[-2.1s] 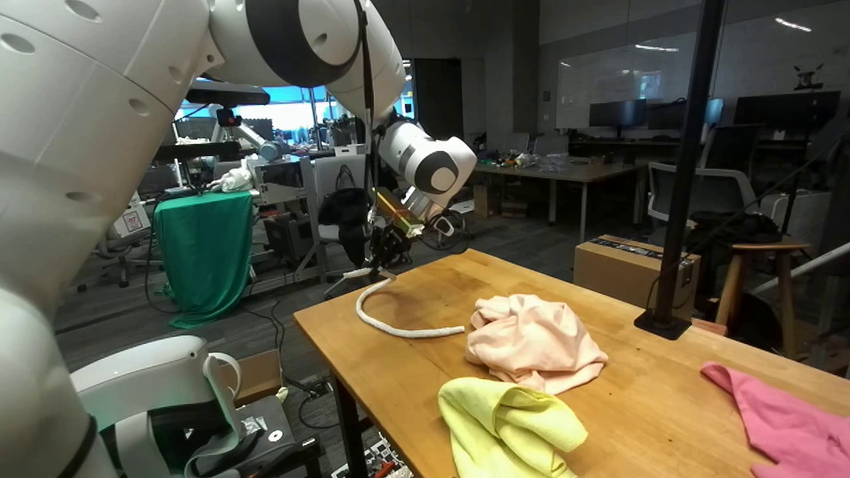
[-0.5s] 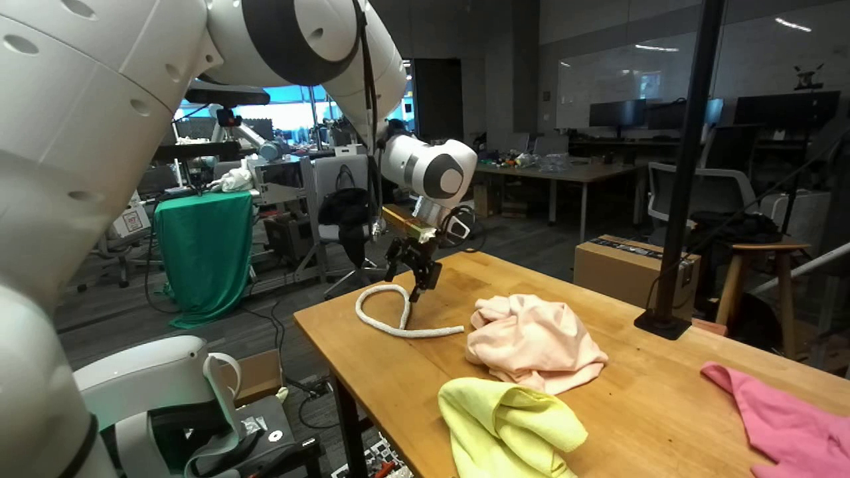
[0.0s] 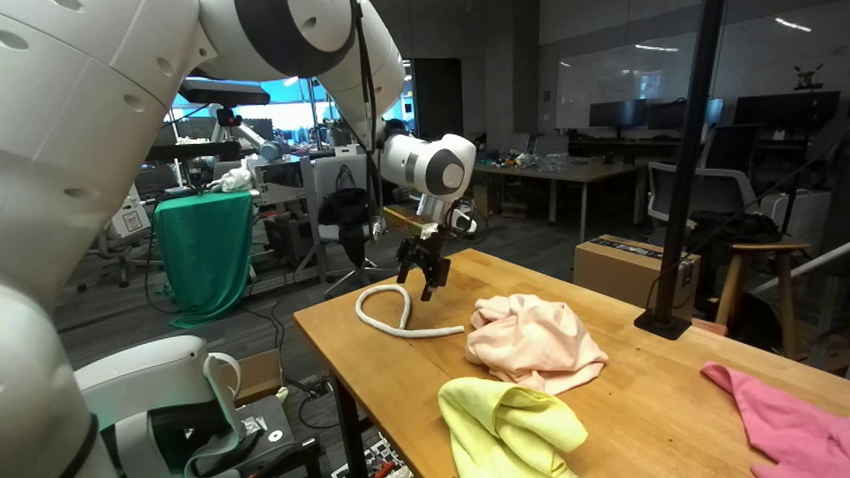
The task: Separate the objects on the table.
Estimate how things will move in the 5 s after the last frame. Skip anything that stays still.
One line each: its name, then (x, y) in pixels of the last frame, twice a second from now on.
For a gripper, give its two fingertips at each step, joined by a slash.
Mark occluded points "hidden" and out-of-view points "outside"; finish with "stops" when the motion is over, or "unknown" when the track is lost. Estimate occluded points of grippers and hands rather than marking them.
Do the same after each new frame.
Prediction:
gripper: (425, 299)/(402, 283) (425, 284)/(403, 269) (420, 289)/(401, 273) (421, 304)/(408, 285) (433, 317)/(421, 297) (423, 312)/(414, 293) (413, 315)/(406, 296) (413, 323)/(407, 304) (426, 329)/(419, 309) (430, 332)/(424, 312) (432, 336)/(425, 316)

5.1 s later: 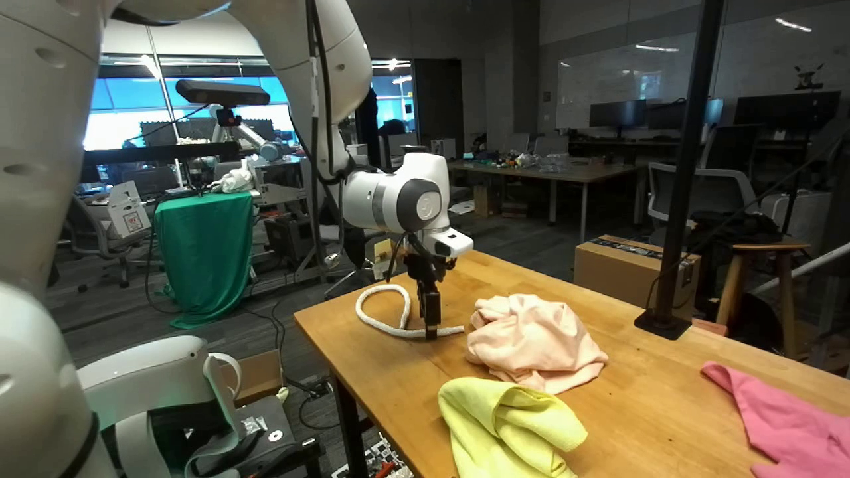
white rope: (400, 313) (400, 313) (400, 313) (400, 313) (400, 313) (400, 312) (399, 312) (393, 309) (383, 307) (376, 307) (376, 307)
gripper: (431, 337)/(425, 316) (432, 340)/(425, 319) (433, 343)/(426, 321) (434, 346)/(426, 324) (435, 341)/(429, 327) (435, 332)/(434, 330) (437, 332)/(436, 330) (429, 324)/(427, 322) (413, 318)/(411, 317) (404, 321)/(400, 319) (415, 319)/(397, 309)

